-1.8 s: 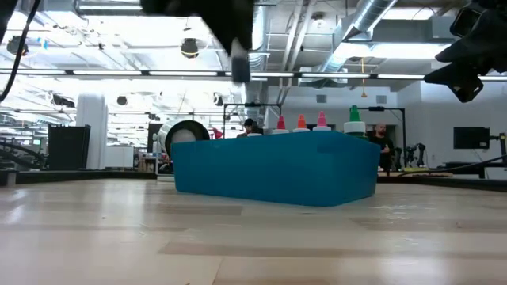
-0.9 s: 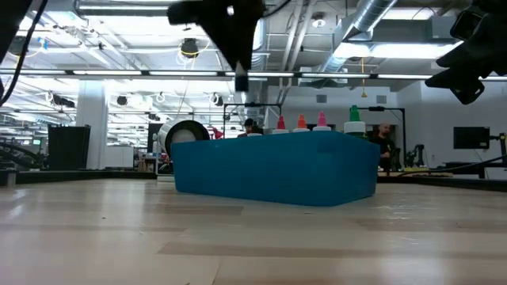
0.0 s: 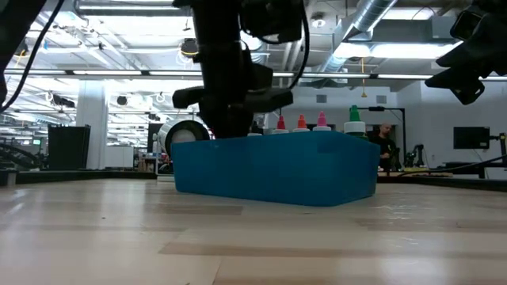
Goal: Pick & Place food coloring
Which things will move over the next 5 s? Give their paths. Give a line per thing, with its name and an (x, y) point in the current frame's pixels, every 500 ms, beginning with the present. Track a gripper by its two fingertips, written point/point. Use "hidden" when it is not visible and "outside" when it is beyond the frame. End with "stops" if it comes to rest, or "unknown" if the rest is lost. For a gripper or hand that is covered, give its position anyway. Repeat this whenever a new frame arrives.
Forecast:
robot's left gripper: (233, 153)/(238, 155) (233, 167)/(237, 168) (229, 167)/(236, 169) (225, 168)/(233, 170) (226, 168)/(233, 170) (232, 169)/(239, 171) (229, 172)/(236, 174) (227, 172)/(233, 175) (227, 161)/(231, 163) (220, 166)/(223, 168) (219, 151)/(220, 153)

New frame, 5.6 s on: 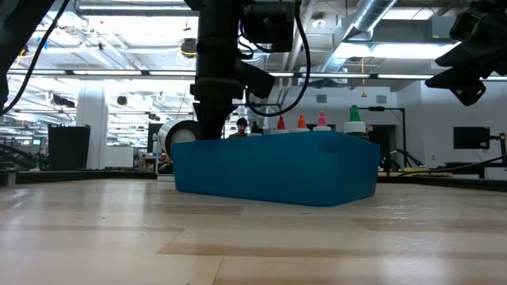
blue plastic bin: (275, 168) (271, 168) (267, 168) stops
green-capped bottle: (355, 149) (351, 149) (346, 149) stops
orange-capped bottle: (301, 151) (298, 151) (295, 151) (293, 151) stops
red-capped bottle: (280, 152) (276, 152) (273, 152) stops
black-capped bottle: (254, 154) (250, 154) (245, 154) stops
robot's left gripper: (210, 149)/(210, 151) (198, 148)/(197, 150) (175, 167)/(172, 169) (204, 152)/(202, 155) (202, 152)/(200, 155) (197, 150)/(194, 154) (238, 82)/(242, 81) (235, 7)/(241, 3) (219, 23)/(226, 21) (191, 70)/(197, 64) (154, 88)/(156, 79)
robot's right gripper: (436, 68)/(426, 85) (431, 68)/(423, 84) (430, 68)/(423, 84) (431, 69)/(423, 85) (431, 69)/(423, 85) (431, 69)/(423, 85) (431, 69)/(423, 85) (434, 68)/(426, 85) (442, 66)/(431, 84) (442, 65)/(430, 83) (436, 47)/(425, 66)

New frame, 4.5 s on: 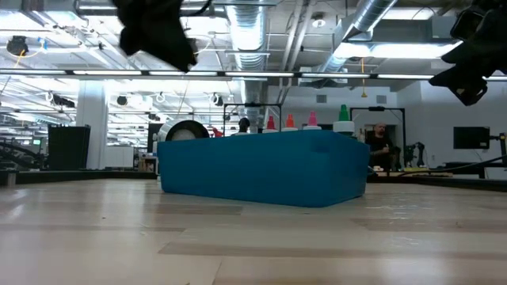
robot's left gripper: (191, 70)/(197, 64) (154, 88)/(156, 79) (132, 88)/(130, 77) (124, 95)/(120, 84) (120, 94)/(112, 83) (114, 92)/(105, 80) (113, 92)/(102, 79) stops
robot's right gripper: (442, 65)/(430, 83) (436, 47)/(425, 66) (452, 30)/(439, 48) (462, 3)/(445, 28) outside outside outside/(488, 128) outside outside outside outside

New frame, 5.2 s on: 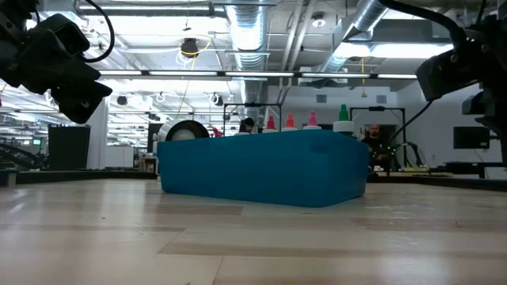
small food coloring bottle: hidden hidden (481, 103) (421, 13) (353, 11) (282, 15) (230, 75) hidden hidden hidden hidden
robot's right gripper: outside outside outside (390, 11)/(387, 25) outside (264, 5)/(266, 16) (225, 70)/(229, 76) (229, 132)/(234, 133) (232, 146)/(237, 146) (226, 144)/(231, 144) (225, 143)/(229, 143)

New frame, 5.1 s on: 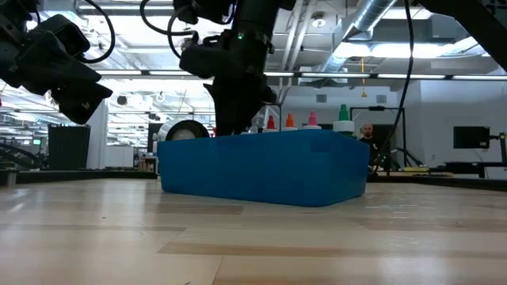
robot's right gripper: (224, 142)/(229, 142) (235, 153)/(239, 152) (238, 183)/(242, 181) (232, 181)/(236, 179) (226, 175)/(236, 172) (239, 90)/(247, 95) (267, 41)/(270, 48) (280, 70)/(282, 72) (321, 63)/(321, 64) (436, 43)/(425, 52) outside

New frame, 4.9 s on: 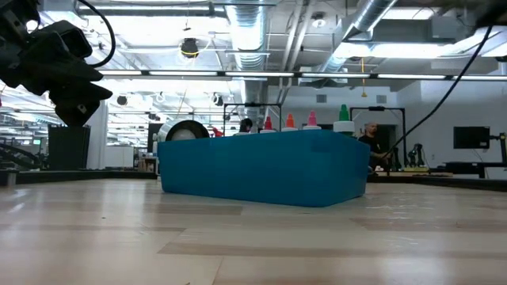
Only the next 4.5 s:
robot's right gripper: outside outside outside outside outside outside outside outside outside (316, 33)/(313, 37)

